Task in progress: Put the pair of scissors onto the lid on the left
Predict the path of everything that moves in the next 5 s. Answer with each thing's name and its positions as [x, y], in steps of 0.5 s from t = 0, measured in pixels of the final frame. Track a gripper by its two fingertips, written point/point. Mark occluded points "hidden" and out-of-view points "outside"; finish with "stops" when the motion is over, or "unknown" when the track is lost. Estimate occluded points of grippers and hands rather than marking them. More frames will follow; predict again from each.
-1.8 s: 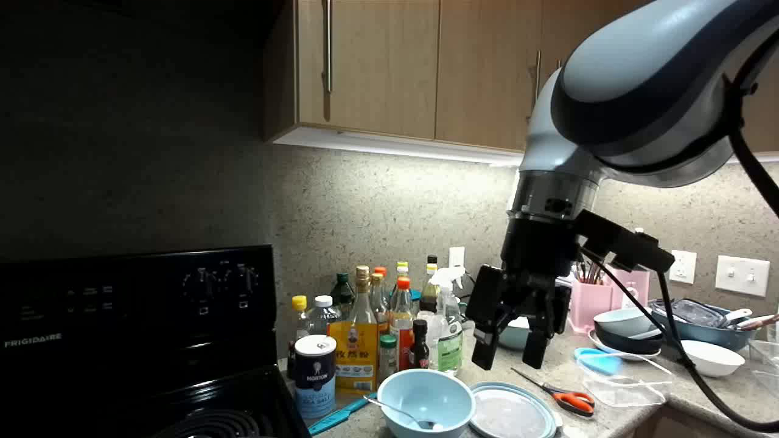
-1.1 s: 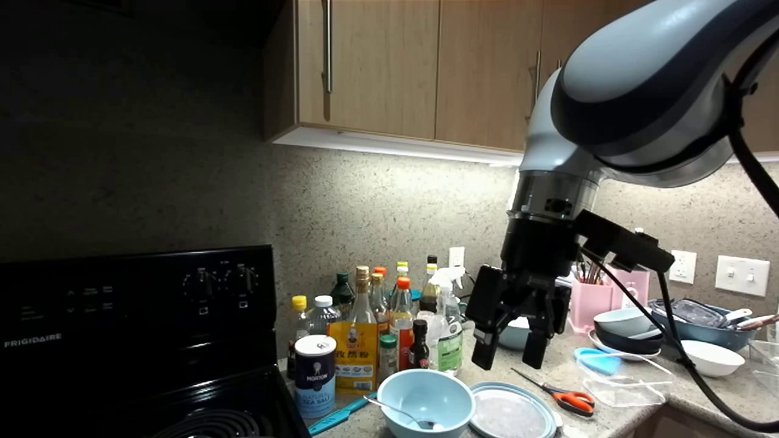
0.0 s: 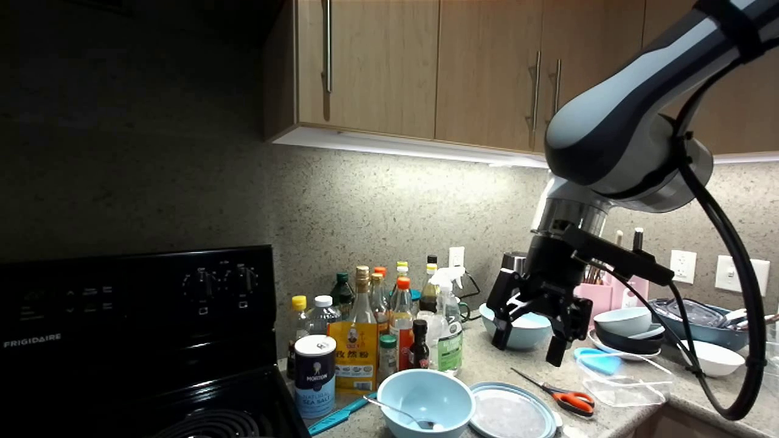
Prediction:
gripper: [551, 364]/[500, 350] [551, 366]/[500, 352] [597, 389]/[548, 381] [613, 402]/[565, 393] [611, 392]/[564, 384] [607, 378]/[564, 369] [600, 380]/[557, 371] [588, 383]/[548, 376] [588, 388]/[548, 381] [586, 403]/[547, 397] [588, 407]/[549, 399]

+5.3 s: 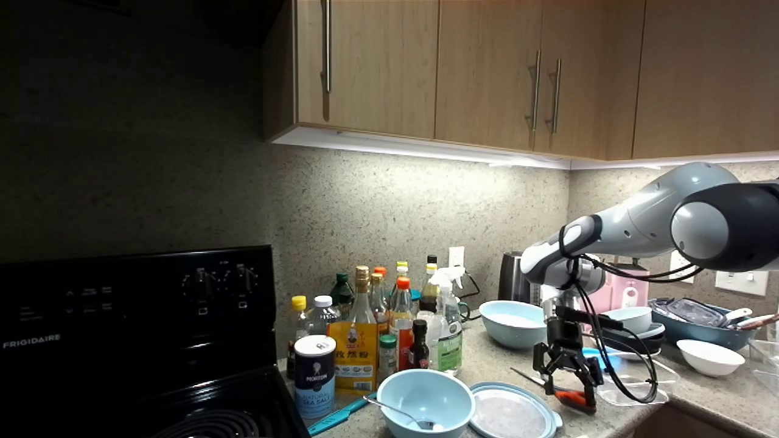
clear plastic container: [629, 378] [632, 378] [633, 378] [635, 378] [636, 378] [636, 378] [647, 379] [656, 380] stops
gripper: [590, 405]/[552, 396] [584, 406]/[561, 399] [581, 401]/[559, 394] [603, 406]/[565, 399] [593, 402]/[558, 399] [577, 387]/[545, 389] [588, 389]/[555, 390] [597, 386]/[563, 386] [592, 376]/[557, 373] [604, 381]/[566, 376] [610, 386]/[571, 378]

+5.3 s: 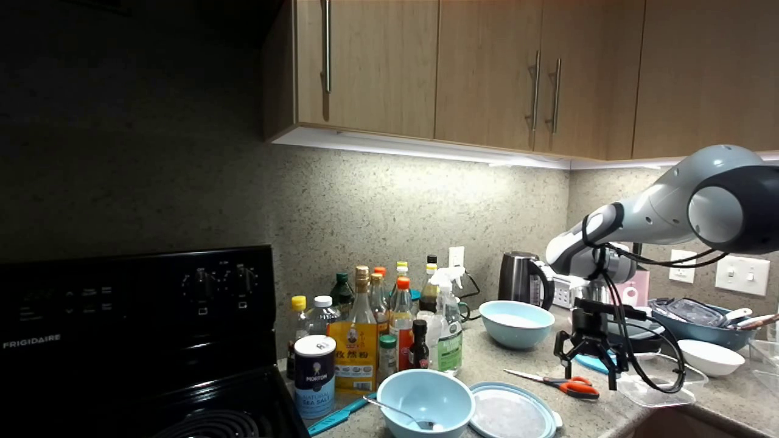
gripper: [612, 390]/[570, 380] [617, 397]/[573, 383] [613, 400]/[569, 382] [597, 400]/[557, 380] [586, 394]/[556, 371] [586, 389]/[559, 365] [587, 391]/[558, 366] [579, 385]/[550, 362] [574, 375]/[546, 352] [575, 380]/[545, 359] [576, 383]/[546, 362]

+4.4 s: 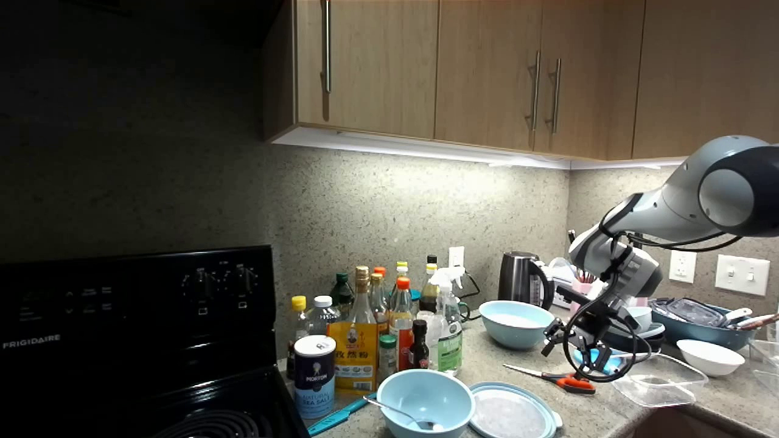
orange-handled scissors: [557, 380] [557, 380] [567, 383] [575, 385] [573, 382] [568, 381] [561, 380] [556, 376] [551, 368] [538, 352] [518, 345]
large light blue bowl: [516, 324] [516, 324] [516, 324] [516, 324] [516, 324] [514, 324] [514, 324] [514, 324] [513, 323] [508, 321] [500, 320]
gripper: [575, 379]/[545, 357] [576, 383]/[546, 362] [571, 387]/[542, 367] [563, 389]/[535, 371] [560, 381]/[533, 362] [552, 383]/[527, 365] [548, 383]/[526, 367] [542, 378]/[530, 370] [541, 374]/[538, 371] [525, 352]/[523, 350] [504, 344]/[502, 341]

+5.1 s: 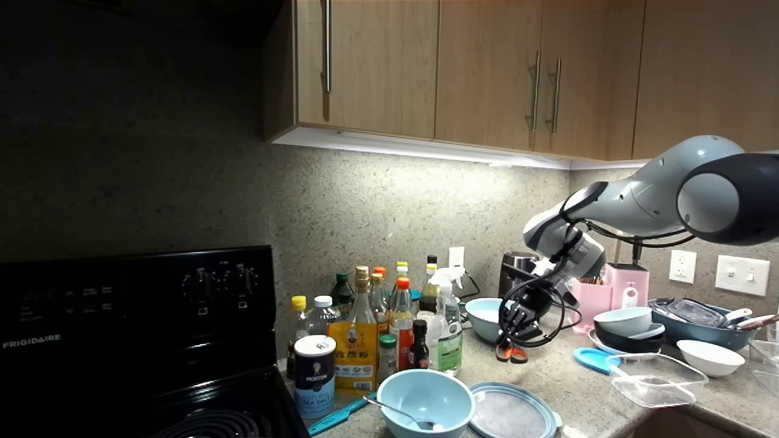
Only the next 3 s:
orange-handled scissors: [514, 346] [516, 356] [512, 372] [508, 389] [504, 406] stops
gripper: [501, 349]/[498, 347] [503, 362]/[500, 360] [491, 397]/[487, 396] [485, 410]/[481, 408] [495, 411]/[476, 402] [506, 394]/[478, 376] [515, 386]/[488, 365]

